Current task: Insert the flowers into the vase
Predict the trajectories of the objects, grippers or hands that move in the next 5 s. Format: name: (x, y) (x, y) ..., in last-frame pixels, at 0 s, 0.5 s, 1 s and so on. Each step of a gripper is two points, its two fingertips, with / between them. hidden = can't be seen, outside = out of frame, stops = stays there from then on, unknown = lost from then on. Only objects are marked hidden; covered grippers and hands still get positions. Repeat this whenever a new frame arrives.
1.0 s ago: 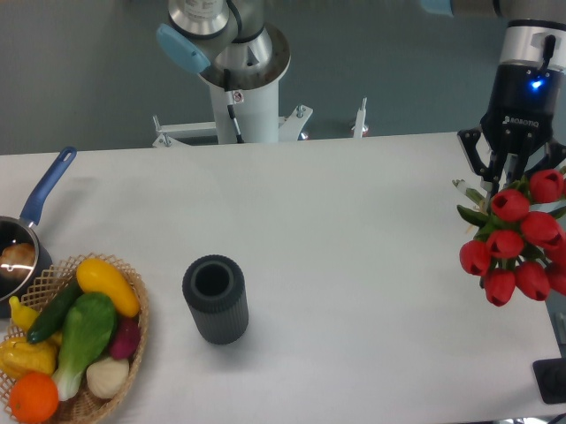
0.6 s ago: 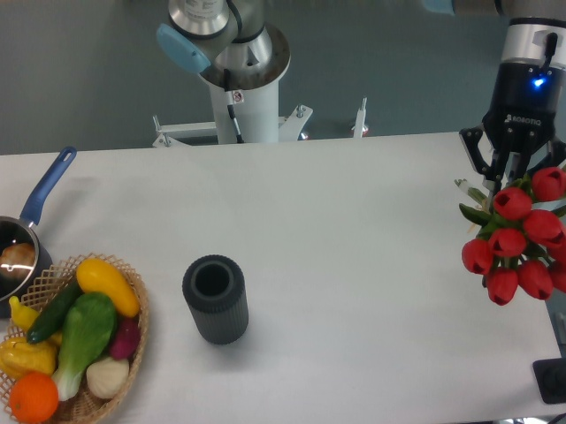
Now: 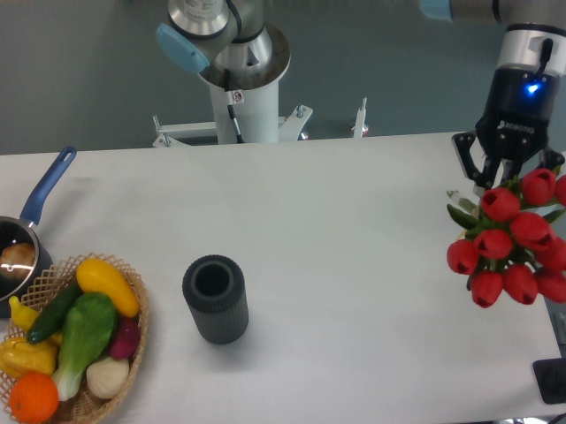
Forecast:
red tulip bouquet: (507, 235) (478, 252) (418, 254) (349, 234) (276, 193) (237, 169) (215, 167) (207, 172) (209, 179) (213, 186) (215, 194)
gripper: (495, 218)/(479, 214) (465, 241)/(449, 236) (411, 256)/(396, 248) (349, 260)/(335, 250) (280, 243)/(268, 232) (248, 219)/(238, 208) (222, 223)/(213, 212) (217, 226)/(208, 216) (219, 230)/(210, 220) (222, 238)/(213, 228) (222, 241)/(213, 230)

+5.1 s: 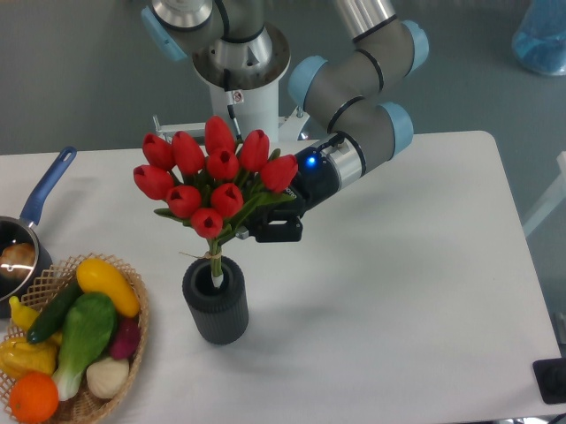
red tulip bouquet: (215, 195) (211, 207) (207, 219) (210, 231) (211, 241) (211, 252) (207, 268) stops
gripper: (222, 241)/(213, 231) (215, 246)/(207, 235) (212, 257)/(204, 246) (219, 266)/(211, 255) (225, 271)/(214, 257) (229, 274)/(213, 255) (234, 279)/(212, 253) (247, 285)/(212, 245) (272, 282)/(237, 244) (372, 261)/(325, 230) (486, 200)/(434, 181)

